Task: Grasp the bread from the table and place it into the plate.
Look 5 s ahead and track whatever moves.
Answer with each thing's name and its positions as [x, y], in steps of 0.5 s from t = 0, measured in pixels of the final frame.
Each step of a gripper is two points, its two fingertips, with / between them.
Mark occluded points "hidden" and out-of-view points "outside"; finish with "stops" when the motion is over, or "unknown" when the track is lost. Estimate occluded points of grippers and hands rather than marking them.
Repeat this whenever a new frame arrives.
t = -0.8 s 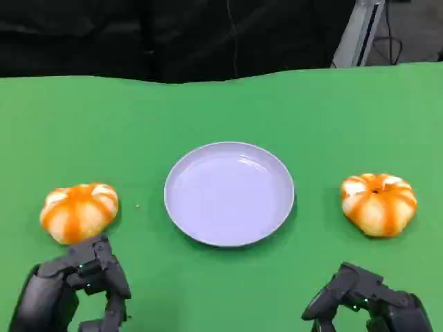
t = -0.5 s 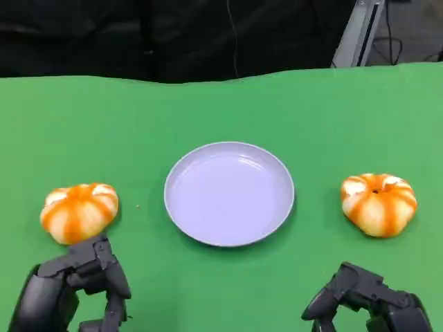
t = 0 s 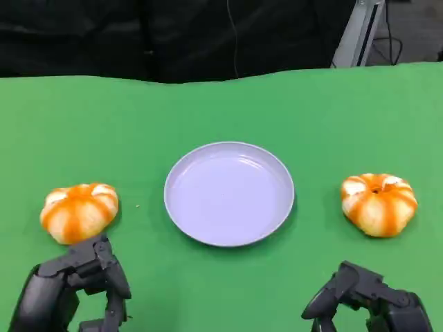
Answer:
left gripper: [114, 292]/[129, 297] [111, 273]/[142, 266] [110, 265]/[132, 237] [108, 256]/[123, 207] [107, 248]/[113, 177] [106, 248]/[113, 178] [99, 244]/[112, 180] [93, 240]/[107, 183] [91, 236]/[105, 186] [93, 231]/[109, 191] [105, 228]/[116, 201]

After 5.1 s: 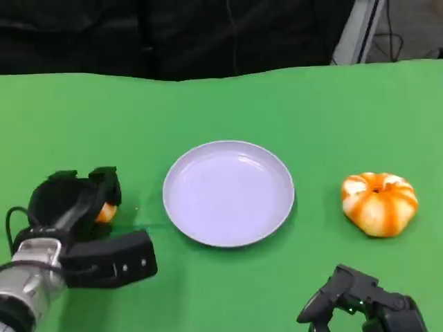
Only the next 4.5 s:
orange striped bread roll: [80, 207] [92, 181] [142, 161] [192, 171] [215, 185] [218, 195] [219, 203] [219, 212] stops
left gripper: [108, 228]/[117, 203] [127, 199]/[132, 184] [177, 182]/[184, 172] [225, 195]/[233, 185] [227, 213]/[258, 182] [214, 224]/[241, 170] [200, 232]/[215, 158] [186, 241]/[188, 145] [125, 245]/[159, 225] [115, 278]/[132, 282]

